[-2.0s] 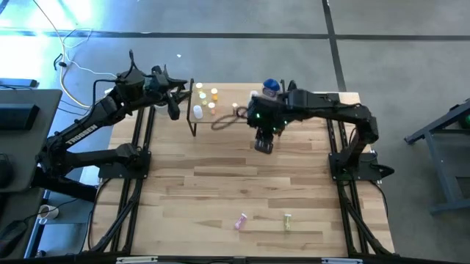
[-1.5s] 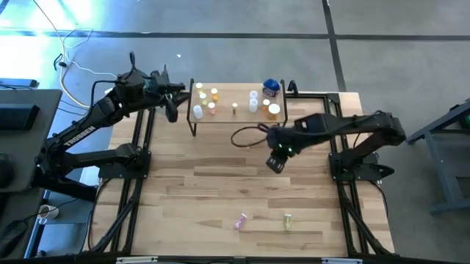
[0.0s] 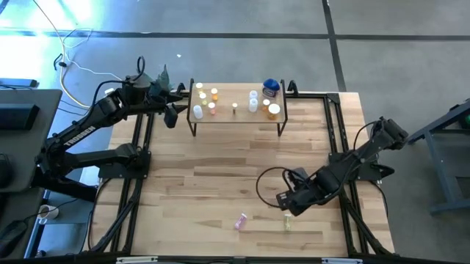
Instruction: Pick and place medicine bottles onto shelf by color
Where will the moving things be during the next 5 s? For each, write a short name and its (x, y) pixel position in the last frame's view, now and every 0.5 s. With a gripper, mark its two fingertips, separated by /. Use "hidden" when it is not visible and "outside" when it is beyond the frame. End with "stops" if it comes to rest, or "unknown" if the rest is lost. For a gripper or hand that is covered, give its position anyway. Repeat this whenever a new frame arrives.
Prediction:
green medicine bottle with white cap: (287, 223) hidden hidden hidden hidden hidden hidden hidden hidden hidden (213, 139)
robot's left gripper: (183, 98)/(188, 106) (185, 101)/(189, 109) (185, 101)/(189, 109) (185, 101)/(189, 109) (185, 101)/(189, 109) (185, 101)/(189, 109) (187, 106)/(189, 115) (188, 121)/(187, 129) (188, 127)/(186, 134) (195, 134)/(193, 141) (206, 135)/(204, 143)
robot's right gripper: (289, 200)/(296, 198) (287, 211)/(297, 209) (285, 217)/(295, 216) (285, 226)/(294, 225) (281, 230)/(290, 230) (284, 230)/(287, 230) (275, 228)/(278, 228) (248, 214)/(251, 214) (226, 189)/(229, 187) (215, 165)/(216, 162) (212, 151)/(213, 149)

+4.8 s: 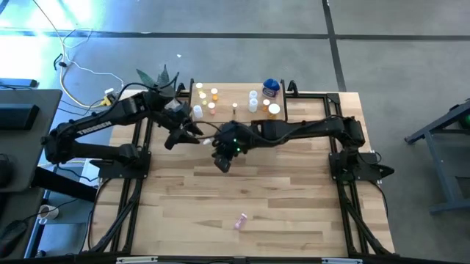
green medicine bottle with white cap: (212, 140) (213, 138) (214, 135) (214, 135) (214, 136) (212, 120) (211, 96) (214, 83) (222, 86) (224, 91) (224, 94)
robot's left gripper: (202, 135)/(199, 142) (209, 136)/(207, 143) (211, 134)/(209, 141) (211, 136)/(210, 140) (211, 135)/(210, 139) (210, 120)/(211, 125) (206, 89)/(208, 94) (213, 82)/(215, 87) (221, 82)/(223, 87) (225, 88)/(227, 92) (224, 89)/(226, 93)
robot's right gripper: (212, 155)/(214, 152) (213, 148)/(215, 145) (214, 149)/(215, 146) (214, 149)/(215, 146) (214, 151)/(217, 145) (222, 138)/(226, 132) (229, 113)/(234, 107) (237, 102)/(243, 96) (242, 94)/(248, 88) stops

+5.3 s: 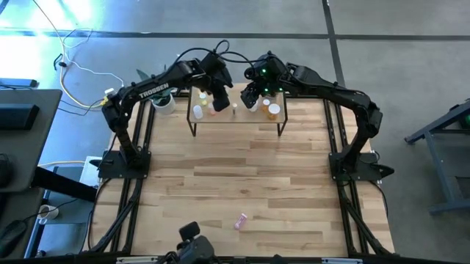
robot's left gripper: (225, 90)/(227, 95) (225, 92)/(227, 97) (225, 95)/(226, 100) (223, 97)/(224, 102) (223, 95)/(225, 102) (223, 94)/(225, 102) (222, 80)/(225, 89) (210, 90)/(213, 98) (201, 105)/(204, 113) (194, 119)/(196, 127) (192, 140)/(192, 149)
robot's right gripper: (241, 92)/(247, 87) (241, 92)/(247, 87) (241, 92)/(247, 87) (241, 92)/(247, 87) (241, 92)/(247, 87) (241, 92)/(247, 87) (241, 92)/(247, 87) (240, 95)/(246, 90) (237, 103)/(242, 97) (236, 125)/(242, 119) (235, 150)/(241, 145)

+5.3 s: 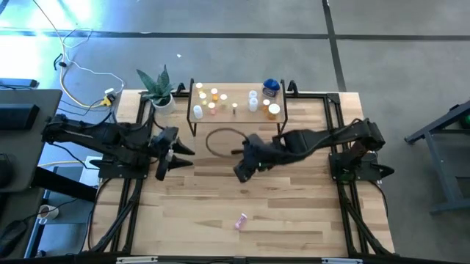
robot's left gripper: (195, 154)/(193, 163) (194, 165)/(191, 174) (194, 165)/(191, 174) (194, 163)/(191, 172) (194, 161)/(192, 171) (194, 161)/(192, 170) (194, 161)/(192, 170) (194, 161)/(192, 170) (194, 162)/(192, 172) (191, 170)/(188, 179) (188, 169)/(185, 178)
robot's right gripper: (238, 167)/(245, 162) (241, 197)/(249, 193) (243, 212)/(253, 210) (241, 224)/(251, 223) (237, 226)/(246, 226) (234, 219)/(243, 221) (237, 221)/(246, 223) (236, 227)/(245, 228) (240, 226)/(244, 226) (231, 222)/(235, 220) (208, 204)/(212, 202)

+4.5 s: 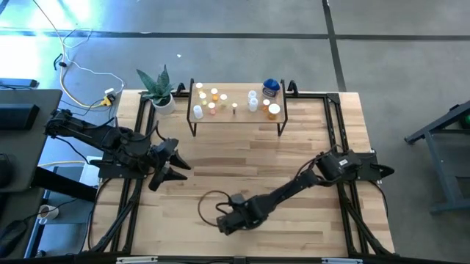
pink medicine bottle with white cap: hidden hidden (195, 177) (191, 155) (191, 141) (192, 126) (195, 121) (196, 120) stops
robot's left gripper: (191, 170)/(188, 179) (188, 169)/(185, 178) (179, 152)/(177, 161) (178, 131)/(178, 140) (183, 124)/(184, 133) (186, 114)/(186, 123) (190, 109)/(190, 117) (189, 110)/(190, 118) (189, 112)/(189, 120) (191, 112)/(192, 119) (194, 112)/(195, 120)
robot's right gripper: (231, 222)/(235, 220) (208, 204)/(212, 202) (194, 188)/(197, 185) (190, 167)/(193, 164) (190, 149)/(193, 146) (193, 136)/(194, 132) (198, 128)/(199, 125) (199, 127)/(200, 123) stops

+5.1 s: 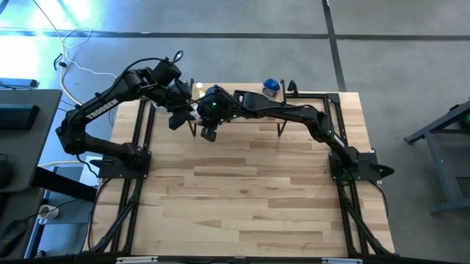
pink medicine bottle with white cap: (197, 117) (197, 116) (196, 112) (194, 98) (191, 84) (197, 72) (206, 69) (209, 77) hidden hidden hidden
robot's left gripper: (194, 112)/(195, 119) (195, 113)/(195, 117) (193, 109)/(194, 114) (192, 103)/(193, 108) (187, 80)/(189, 86) (196, 68)/(198, 74) (206, 62)/(208, 67) (209, 77)/(211, 82) (209, 80)/(210, 84) (208, 84)/(209, 88) (208, 84)/(209, 89)
robot's right gripper: (198, 123)/(199, 120) (198, 123)/(199, 119) (199, 121)/(201, 114) (207, 107)/(211, 100) (219, 88)/(223, 81) (228, 86)/(232, 79) stops

